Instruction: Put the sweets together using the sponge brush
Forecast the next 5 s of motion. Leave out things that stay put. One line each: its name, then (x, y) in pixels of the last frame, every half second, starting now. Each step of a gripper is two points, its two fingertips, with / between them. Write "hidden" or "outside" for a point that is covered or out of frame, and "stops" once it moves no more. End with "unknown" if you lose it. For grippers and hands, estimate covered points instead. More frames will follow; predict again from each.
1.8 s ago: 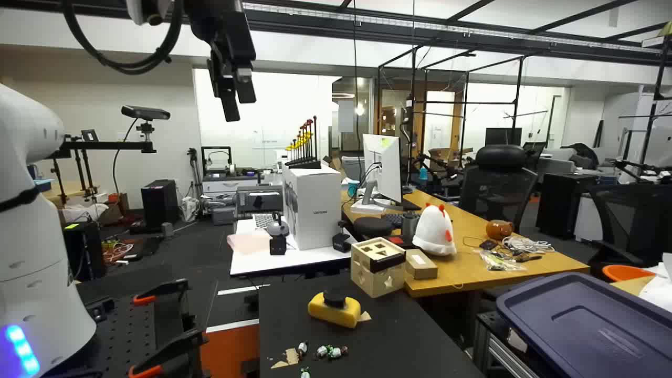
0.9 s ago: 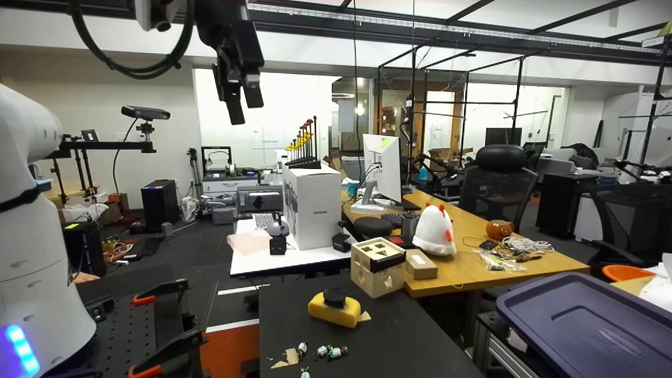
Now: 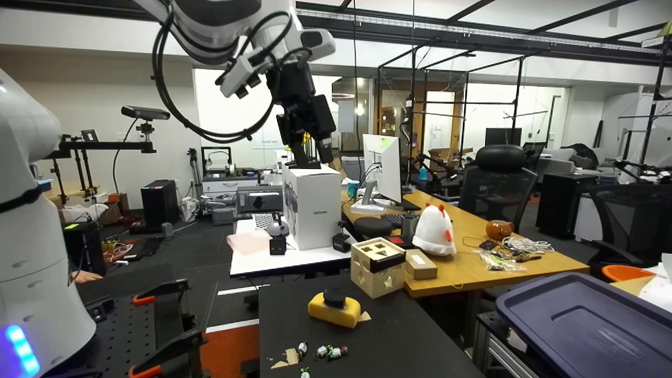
gripper: (329, 162)/(305, 165) (345, 181)/(325, 177) (359, 210)/(344, 201) (353, 235)/(345, 222) (329, 249)/(331, 234) (315, 267)/(325, 252) (315, 276)/(329, 263) (313, 290)/(327, 277) (320, 294)/(333, 282) (322, 295)/(335, 283) (322, 304)/(336, 292)

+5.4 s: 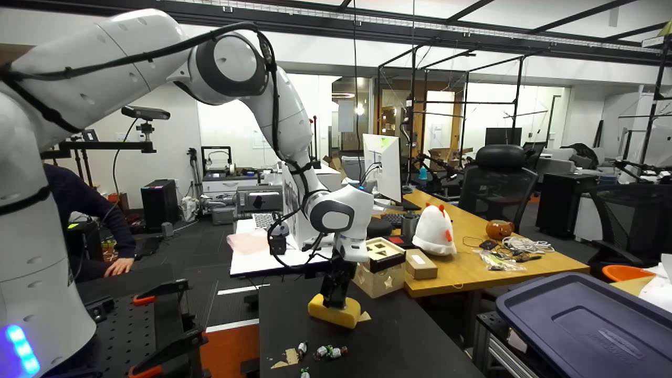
yellow sponge brush with black handle: (334, 309) (335, 307) (333, 302) (329, 295) (334, 298) stops
gripper: (328, 306)/(343, 293) (333, 306)/(345, 295) (333, 301)/(344, 290) (329, 295)/(335, 283) (336, 292)/(339, 277) (347, 238)/(341, 227) (345, 221)/(335, 212) (346, 227)/(341, 223) (356, 243)/(349, 233) (356, 246)/(352, 234) (349, 249)/(345, 237)

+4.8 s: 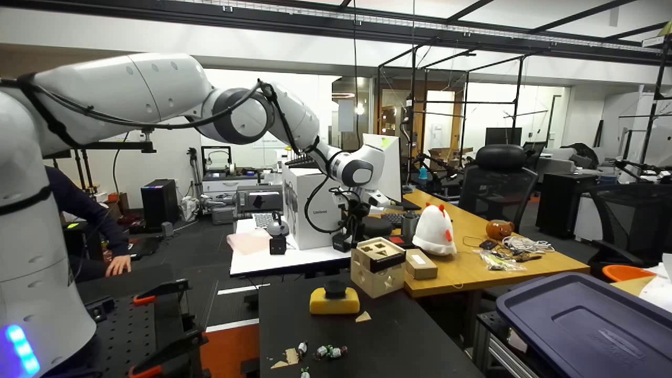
gripper: (354, 247)/(349, 235) (343, 253)/(339, 241) (337, 270)/(335, 256) (326, 283)/(328, 267) (329, 265)/(329, 249) (329, 271)/(329, 255) (332, 279)/(332, 263) (335, 285)/(335, 269) (336, 290)/(336, 274) stops

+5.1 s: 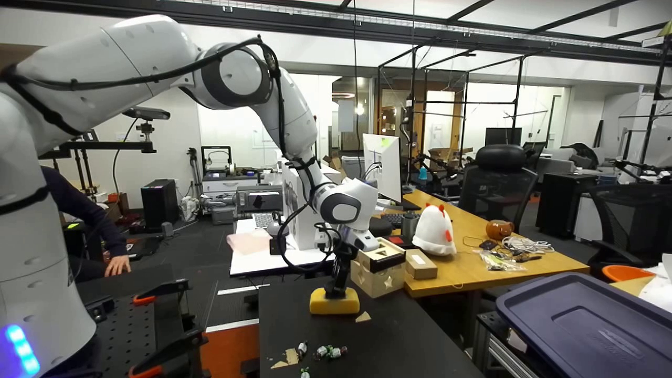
yellow sponge brush with black handle: (335, 299) (335, 299) (335, 299) (335, 297) (333, 298) (333, 298) (333, 298) (333, 299) (332, 301) (325, 305) (319, 310)
gripper: (336, 295)/(335, 278) (334, 297)/(334, 280) (334, 297)/(333, 284) (334, 295)/(334, 282) (332, 296)/(332, 283) (332, 296)/(332, 283) (333, 296)/(332, 283) (333, 298)/(334, 285) (331, 302)/(333, 287) (323, 306)/(324, 291) (317, 312)/(319, 296)

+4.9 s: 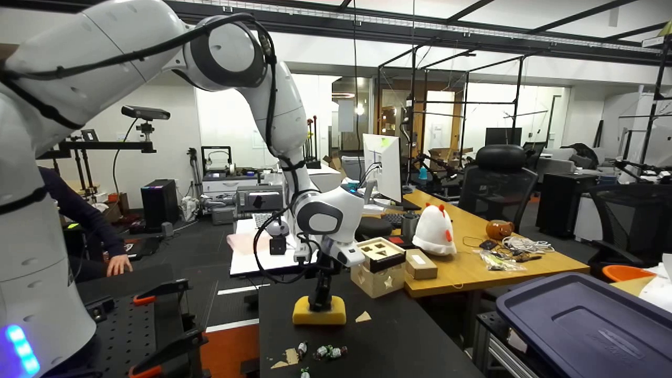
yellow sponge brush with black handle: (319, 309) (320, 314) (319, 322) (317, 330) (323, 343) (339, 360) (338, 359) (318, 337) (310, 337) (302, 341) (293, 352)
white wrapped sweet: (302, 350) (302, 350) (301, 353) (301, 357) (298, 367) hidden hidden hidden hidden hidden hidden
green and white wrapped sweet: (337, 353) (337, 353) (337, 353) (336, 354) (343, 362) (362, 376) (363, 377) hidden hidden hidden hidden
gripper: (317, 310)/(319, 295) (319, 316)/(321, 300) (315, 323)/(317, 306) (316, 334)/(315, 317) (324, 343)/(319, 327) (343, 358)/(333, 344) (341, 354)/(329, 340) (324, 331)/(312, 318) (315, 330)/(301, 315) (310, 337)/(295, 320) (296, 350)/(279, 332)

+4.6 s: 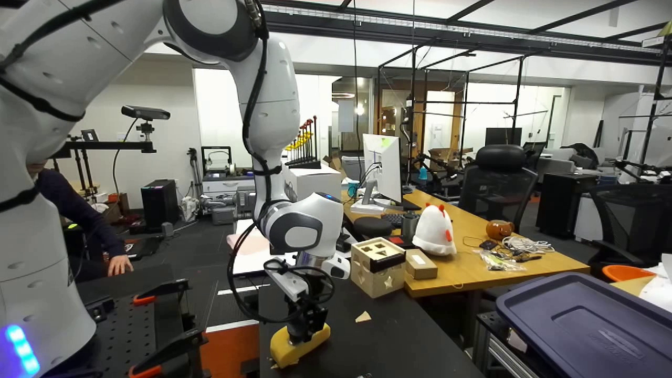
yellow sponge brush with black handle: (300, 342) (291, 354) (283, 366) (281, 360) (281, 359) (281, 359) (276, 359) (285, 370) (302, 372) (320, 373) (338, 374)
gripper: (307, 340)/(292, 322) (293, 353)/(276, 335) (295, 366)/(272, 352) (300, 349)/(273, 342) (302, 345)/(275, 338) (302, 345)/(275, 338) (297, 340)/(269, 336) (308, 350)/(277, 352) (305, 358)/(273, 360) (314, 367)/(280, 370) (360, 358)/(327, 363)

